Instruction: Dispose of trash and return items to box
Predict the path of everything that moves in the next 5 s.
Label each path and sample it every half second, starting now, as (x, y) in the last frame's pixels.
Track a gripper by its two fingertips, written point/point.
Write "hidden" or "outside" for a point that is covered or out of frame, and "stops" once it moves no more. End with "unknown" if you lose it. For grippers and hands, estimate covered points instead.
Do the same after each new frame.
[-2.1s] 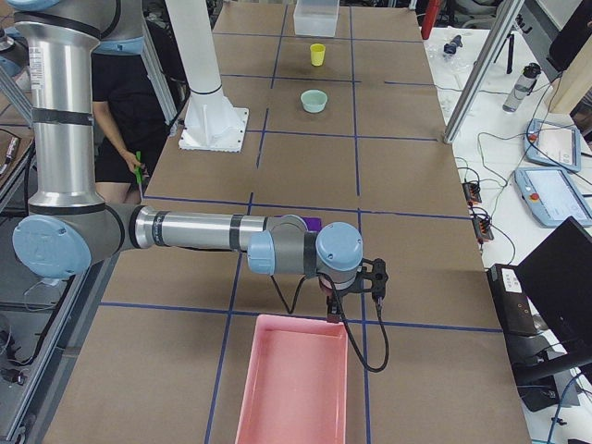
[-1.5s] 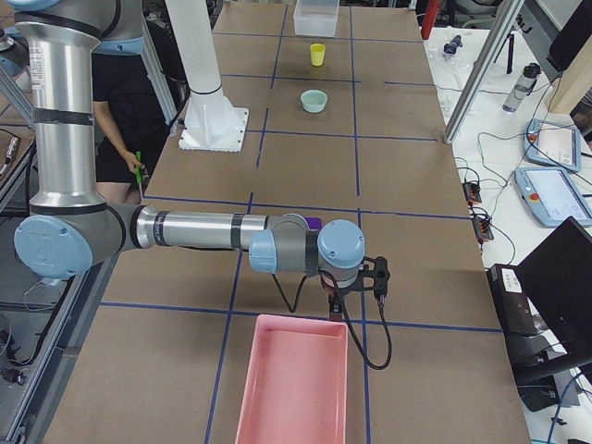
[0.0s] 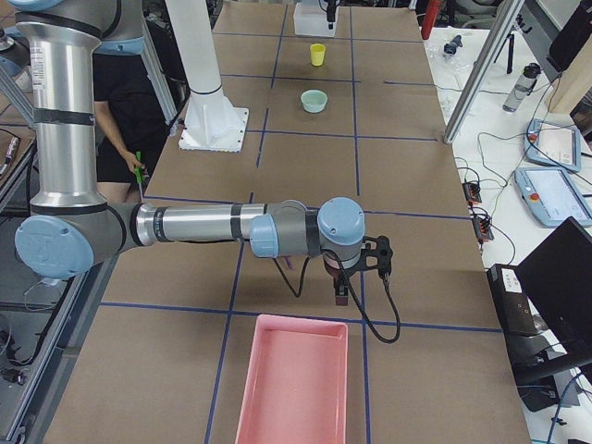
yellow cup: (317, 55) (317, 55) (317, 55) (317, 54) (318, 53) (319, 48) (320, 38) hidden hidden hidden hidden
robot's left gripper: (332, 19)/(329, 26) (319, 32)/(319, 38) (317, 37)/(317, 44) (316, 41)/(316, 48) (318, 45)/(318, 46) (317, 39)/(317, 40) (319, 29)/(319, 29) (326, 15)/(326, 15) outside outside outside
robot's right gripper: (341, 264)/(342, 298) (340, 263)/(340, 297) (342, 260)/(342, 294) (345, 255)/(345, 289) (347, 252)/(348, 285) (345, 247)/(346, 279) (341, 242)/(338, 271) (325, 231)/(321, 258) (311, 219)/(304, 242) (297, 222)/(290, 243) (292, 232)/(285, 252)

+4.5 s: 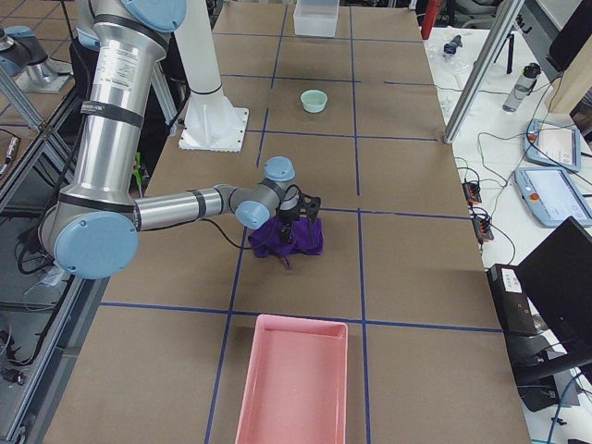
yellow cup: hidden hidden hidden hidden hidden (327, 0) (320, 8) (317, 15) (315, 21) stops
purple cloth: (287, 238) (286, 238) (286, 238) (287, 229) (288, 213) (290, 198) (293, 206) (295, 214) (297, 223) (299, 233) (300, 245)
robot's left gripper: outside outside outside outside outside outside outside (315, 9)/(315, 9) (316, 13)/(315, 14) (317, 6)/(313, 12) outside/(312, 4)
robot's right gripper: (297, 223)/(289, 244) (292, 232)/(285, 252) (290, 237)/(286, 249) (286, 234)/(285, 237) (292, 218)/(290, 221) (294, 195)/(293, 198) (299, 199)/(298, 202) (301, 212)/(301, 215) (302, 218)/(302, 221) (302, 220)/(302, 223) (302, 230)/(301, 234)

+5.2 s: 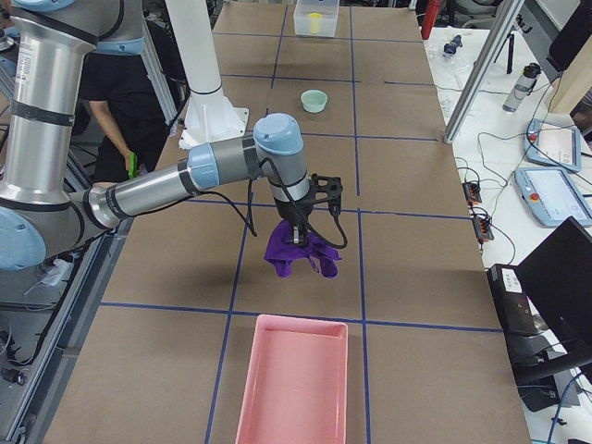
mint green bowl: (314, 101) (314, 101) (314, 101) (314, 101) (314, 101) (314, 101) (314, 101) (313, 96) (313, 91) (328, 68) (346, 39)
purple cloth: (301, 250) (301, 282) (302, 315) (301, 343) (297, 367) (294, 389) stops
robot's left gripper: outside outside (335, 6)/(335, 12) (324, 39)/(326, 43) (318, 58)/(320, 63) (313, 78)/(316, 85) (306, 89)/(309, 97) (306, 96)/(306, 97) (307, 87)/(307, 87) (325, 60)/(325, 61) (343, 31)/(343, 31)
robot's right gripper: (305, 243)/(305, 247) (315, 280)/(316, 284) (310, 307)/(311, 311) (309, 348)/(310, 352) (304, 371)/(305, 377) (306, 350)/(310, 386) (317, 329)/(319, 367) (326, 304)/(324, 340) (333, 263)/(331, 295) (332, 240)/(331, 268) (335, 239)/(335, 266)

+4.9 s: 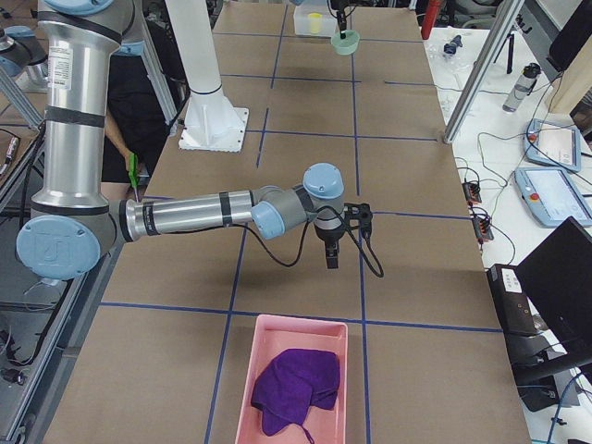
mint green bowl: (345, 42) (354, 15) hidden hidden hidden hidden (320, 13) stops
robot's left gripper: (342, 34)/(342, 34) (352, 7)/(352, 7) outside outside outside outside outside outside outside outside outside
robot's right gripper: (334, 238)/(335, 266) (340, 244)/(341, 273) (339, 258)/(342, 289) (330, 283)/(330, 318) (324, 292)/(323, 327) (324, 292)/(323, 327) (325, 290)/(324, 325) (328, 286)/(327, 322) (330, 282)/(330, 318) stops

